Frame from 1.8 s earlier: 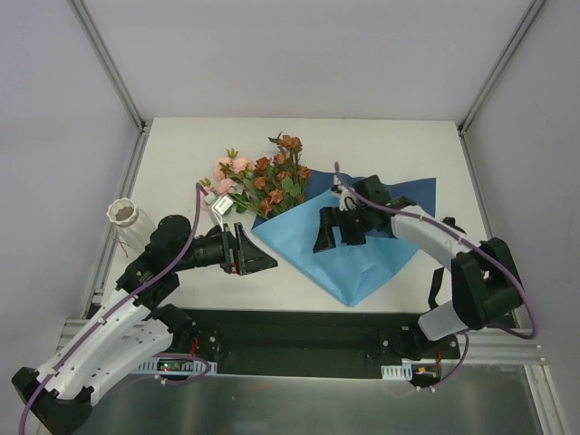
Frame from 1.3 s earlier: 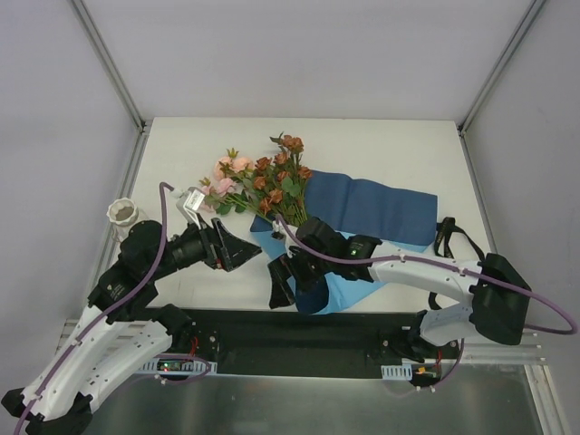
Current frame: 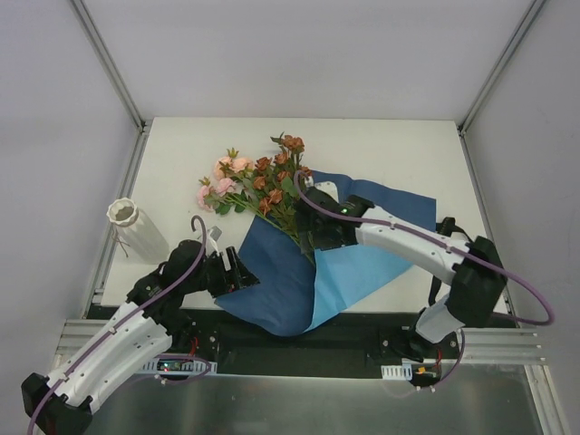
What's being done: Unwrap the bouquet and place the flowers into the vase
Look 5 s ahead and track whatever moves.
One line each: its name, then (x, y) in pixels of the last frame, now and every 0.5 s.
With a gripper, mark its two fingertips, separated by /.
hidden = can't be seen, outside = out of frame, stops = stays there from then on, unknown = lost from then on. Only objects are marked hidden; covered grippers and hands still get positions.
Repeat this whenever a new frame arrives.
blue wrapping paper: (323, 247) (324, 246) (329, 234) (328, 229) (326, 233) (328, 240) (333, 255) stops
brown rose bunch with pale bud: (295, 180) (295, 180) (306, 176) stops
robot's left gripper: (242, 285)/(258, 280) (244, 273)/(244, 273) (242, 228)/(242, 228) (227, 229)/(250, 225) (225, 241)/(249, 240) (230, 249)/(251, 252) (229, 255)/(250, 260) (228, 258)/(247, 264) stops
robot's right gripper: (309, 247)/(341, 241) (335, 243)/(346, 240) (350, 223)/(351, 223) (345, 256)/(349, 255) (334, 298)/(362, 289) (329, 271)/(366, 266) (322, 250)/(356, 247) (290, 243)/(318, 238) (298, 229)/(306, 225) (305, 236)/(308, 234) (306, 235)/(312, 231)

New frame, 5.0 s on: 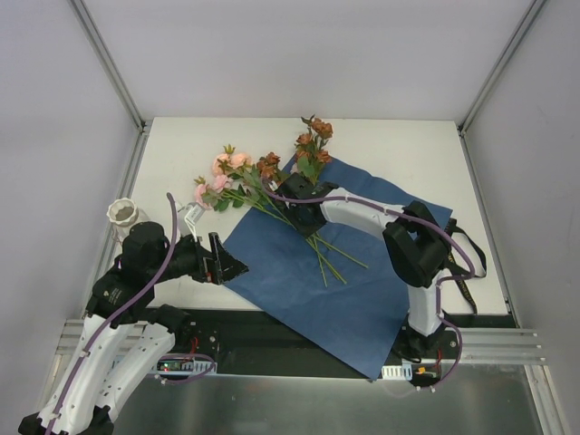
peach flower stem: (259, 192) (259, 192) (259, 192) (252, 171) (233, 158) (212, 149) (213, 145) (205, 150) (134, 120) (29, 137) (14, 135)
robot's left gripper: (228, 261)/(248, 266) (225, 259)/(246, 265) (222, 259)/(243, 265) (216, 249)/(239, 250) (211, 233)/(231, 224) (232, 199)/(246, 191) (235, 191)/(245, 186) (244, 183)/(245, 183) (193, 160)/(194, 160) (31, 132)/(33, 132) outside
robot's right gripper: (306, 235)/(312, 230) (301, 240)/(307, 235) (304, 241)/(304, 241) (302, 227)/(303, 227) (285, 242)/(285, 242) (274, 250)/(274, 250) (279, 248)/(279, 248) (281, 252)/(281, 252) (291, 255)/(309, 235) (310, 258)/(330, 240) (308, 260)/(328, 242)

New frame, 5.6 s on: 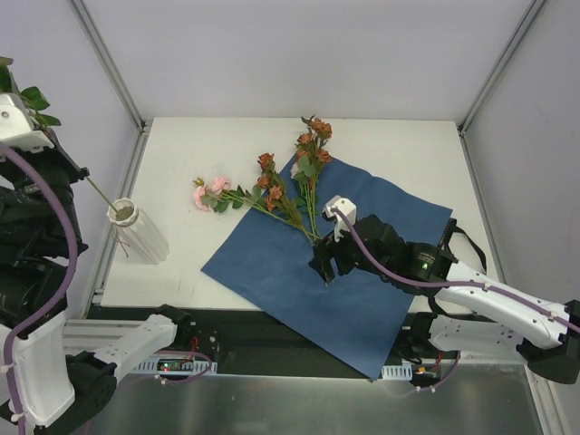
peach flower stem: (23, 111) (47, 107) (75, 122) (84, 116) (92, 110) (98, 111) (102, 113) stops
brown rose stem: (284, 203) (284, 203) (284, 203) (284, 203) (284, 203) (284, 203) (284, 201) (285, 191) (287, 180) (277, 183) (264, 190)
robot's left gripper: (44, 126)/(46, 125) (77, 143)/(79, 142) (102, 172)/(104, 171) (87, 189)/(125, 172) (106, 209)/(146, 193) (179, 234)/(208, 235) (208, 254)/(232, 255) (210, 255)/(234, 255) (212, 254)/(234, 253) (232, 244)/(247, 241) (253, 230)/(261, 230)
robot's right gripper: (310, 262)/(331, 244) (312, 263)/(333, 245) (315, 266)/(336, 248) (319, 267)/(340, 249) (322, 261)/(344, 246) (327, 243)/(334, 240) (311, 248)/(320, 243) (313, 257)/(315, 256) (315, 245)/(315, 245) (313, 253)/(313, 253) (294, 274)/(294, 274)

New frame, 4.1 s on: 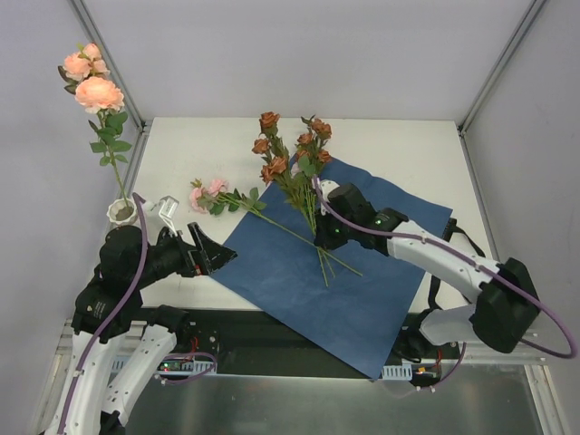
brown rose stem: (287, 178) (274, 185) (261, 192) (248, 197) (229, 183) (161, 170) (57, 157) (41, 130) (48, 120) (54, 127) (55, 144)
robot's left gripper: (215, 252)/(236, 251) (237, 235)/(249, 233) (257, 229)/(263, 230) (258, 224)/(262, 225) (255, 223)/(255, 223) (168, 183)/(169, 183) (59, 175)/(61, 175) (58, 152)/(59, 151) (61, 148)/(63, 147) (71, 161)/(72, 161) (67, 183)/(103, 164)
robot's right gripper: (316, 242)/(316, 242) (308, 260)/(308, 260) (290, 277)/(290, 277) (281, 282)/(281, 282) (277, 284)/(283, 278) (295, 276)/(310, 263) stops

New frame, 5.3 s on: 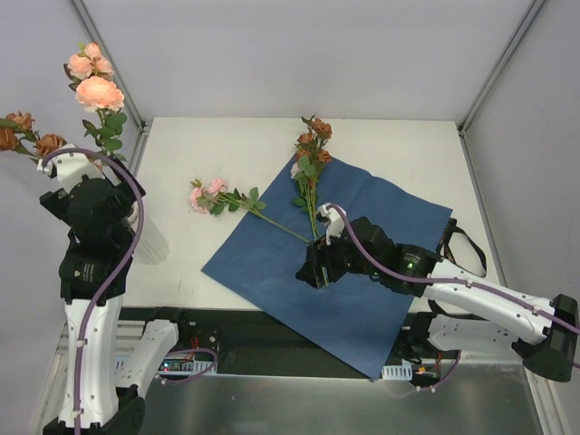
brown rose stem: (56, 156) (63, 163) (70, 170) (73, 175) (77, 180) stops
pink flower stem: (249, 212) (249, 212) (249, 212) (249, 213) (249, 214) (256, 201) (265, 186) (272, 177) (278, 172) (283, 171) (287, 171)
robot's left gripper: (77, 198)/(118, 175) (120, 208)/(159, 195) (189, 228)/(215, 225) (210, 256)/(228, 252) (212, 255)/(228, 252) (218, 252)/(231, 247) (223, 239)/(232, 233) (265, 229)/(279, 230) (292, 202)/(301, 204) (309, 208)/(314, 209) (312, 210)/(315, 211)
robot's right gripper: (297, 275)/(313, 263) (309, 266)/(327, 256) (306, 249)/(316, 240) (300, 243)/(306, 236) (300, 241)/(300, 240) (305, 246)/(305, 246) (314, 250)/(314, 250) (314, 252)/(315, 252) (321, 253)/(321, 253) (326, 255)/(326, 254) (328, 256)/(328, 256)

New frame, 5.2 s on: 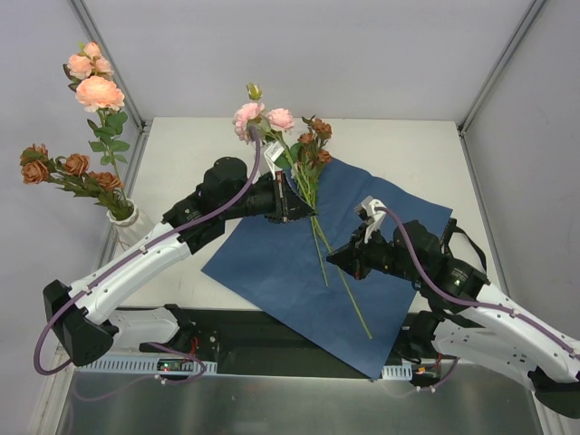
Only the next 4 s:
pink flower stem: (289, 170) (180, 184) (72, 197) (3, 206) (3, 186) (24, 158) (43, 148) (43, 174) (43, 188)
robot's left gripper: (314, 210)/(314, 210) (282, 206)/(282, 206) (128, 182)/(129, 182) outside outside/(1, 183) (50, 163)/(51, 163) (66, 171)/(88, 166) (66, 178)/(121, 165) (181, 173)/(223, 180)
robot's right gripper: (328, 257)/(328, 257) (322, 266)/(336, 253) (324, 265)/(340, 252) (322, 265)/(338, 252) (321, 265)/(338, 252) (325, 265)/(341, 251) (326, 266)/(342, 253) (326, 268)/(342, 254) (323, 268)/(342, 260)

